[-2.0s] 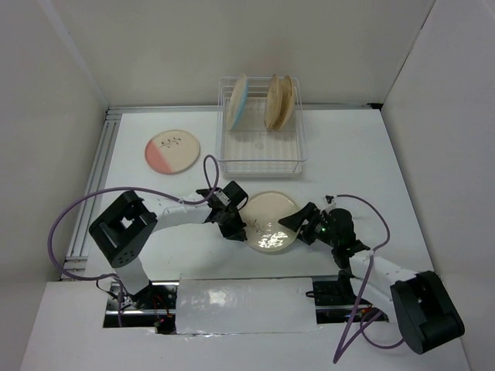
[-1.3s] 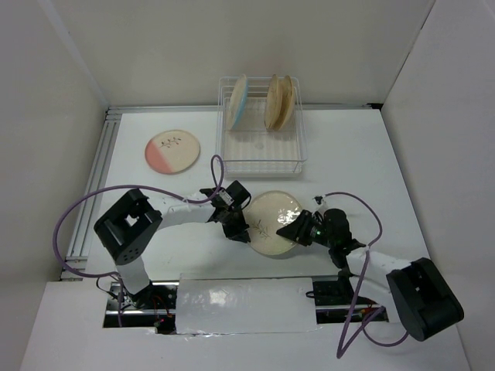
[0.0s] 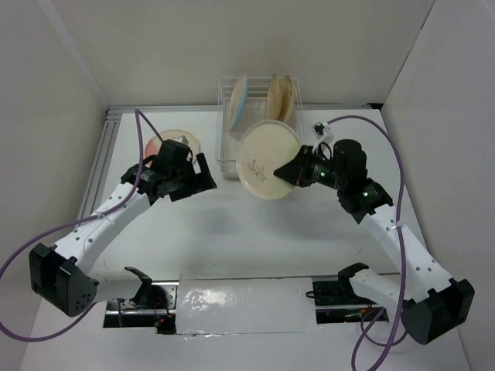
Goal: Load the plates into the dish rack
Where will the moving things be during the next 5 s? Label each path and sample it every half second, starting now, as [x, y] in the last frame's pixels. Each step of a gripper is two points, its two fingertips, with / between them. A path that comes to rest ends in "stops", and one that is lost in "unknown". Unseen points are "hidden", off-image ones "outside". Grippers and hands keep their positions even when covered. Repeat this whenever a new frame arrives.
cream and pale green plate: [269, 159] [271, 108] [266, 87] [260, 96] [256, 103] stops
cream and pink plate: [172, 151] [172, 151] [172, 151] [172, 151] [172, 151] [172, 151] [172, 151] [172, 151] [172, 151] [173, 153] [177, 162]
robot's left gripper: [191, 194]/[215, 186] [163, 195]/[189, 189] [159, 201]/[183, 194] [161, 200]/[185, 193] [161, 201]/[185, 193] [161, 200]/[185, 193] [160, 201]/[183, 194] [152, 207]/[174, 196] [151, 187]/[168, 172] [155, 177]/[170, 163] [157, 176]/[167, 166]
robot's right gripper: [275, 172]/[277, 172] [273, 118]/[275, 118] [267, 97]/[269, 98] [261, 106]/[263, 106] [254, 112]/[256, 112] [249, 103]/[262, 106] [246, 91]/[265, 95] [270, 118]/[294, 123] [285, 161]/[304, 168] [281, 174]/[299, 180] [278, 179]/[295, 185]

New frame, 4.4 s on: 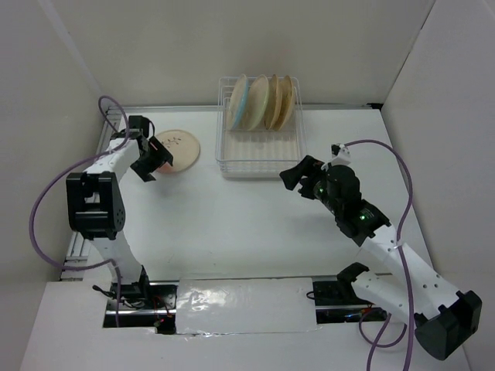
cream and pink plate: [172, 151] [176, 160] [179, 168] [180, 183] [181, 193] [182, 200] [184, 204] [186, 206] [191, 208] [201, 182] [211, 129]
robot's left gripper: [154, 179]/[169, 165] [156, 177]/[169, 165] [160, 176]/[160, 176] [157, 201]/[157, 201] [157, 212]/[157, 212] [159, 215]/[159, 215] [162, 223]/[162, 223] [165, 228]/[165, 228] [162, 231]/[175, 217] [149, 207]/[167, 191] [144, 207]/[164, 192]
robot's right gripper: [282, 173]/[300, 179] [279, 178]/[296, 185] [275, 182]/[291, 190] [243, 203]/[255, 212] [210, 214]/[222, 224] [195, 207]/[204, 218] [193, 210]/[198, 217] [197, 213]/[198, 215] [202, 214]/[204, 215] [219, 206]/[222, 206] [222, 127]/[225, 127]

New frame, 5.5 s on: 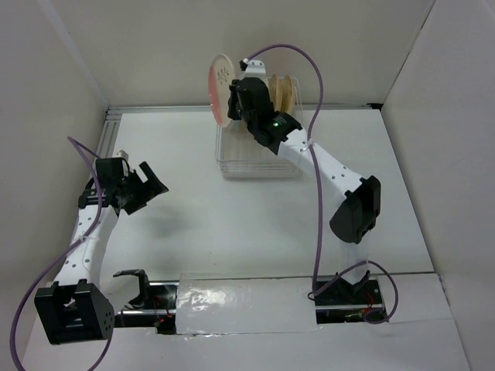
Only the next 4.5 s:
cream and pink plate: [222, 90] [228, 91] [230, 95] [230, 98] stops
robot's right gripper: [230, 100]/[233, 100] [231, 98]/[234, 98] [230, 107]/[233, 108] [226, 109]/[230, 109] [214, 107]/[230, 108] [211, 83]/[234, 86] [256, 102]/[285, 107] [335, 155]/[361, 167] [354, 181]/[376, 194] [364, 189]/[384, 202]

